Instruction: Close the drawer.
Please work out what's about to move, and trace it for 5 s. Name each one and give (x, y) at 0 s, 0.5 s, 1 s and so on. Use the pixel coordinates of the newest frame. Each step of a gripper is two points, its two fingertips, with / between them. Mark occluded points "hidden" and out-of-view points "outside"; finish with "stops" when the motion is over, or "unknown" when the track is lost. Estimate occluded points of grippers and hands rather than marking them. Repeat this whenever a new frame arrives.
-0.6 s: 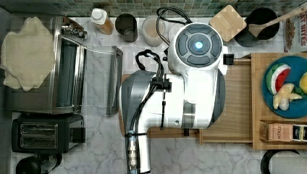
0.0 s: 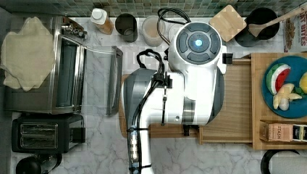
wooden drawer with black handle: (224, 100) (224, 100) (224, 100) (224, 100) (224, 100) (224, 100) (225, 100) (229, 100) (240, 100) (254, 100) (276, 100)
gripper: (183, 70)/(179, 66) (179, 79)/(176, 76) (168, 89)/(163, 87) (167, 89)/(162, 88) (164, 95)/(160, 95) (171, 103)/(167, 102) (179, 102)/(175, 102) (188, 103)/(184, 102) (194, 101)/(191, 101) (216, 101)/(212, 101) (236, 101)/(232, 101)

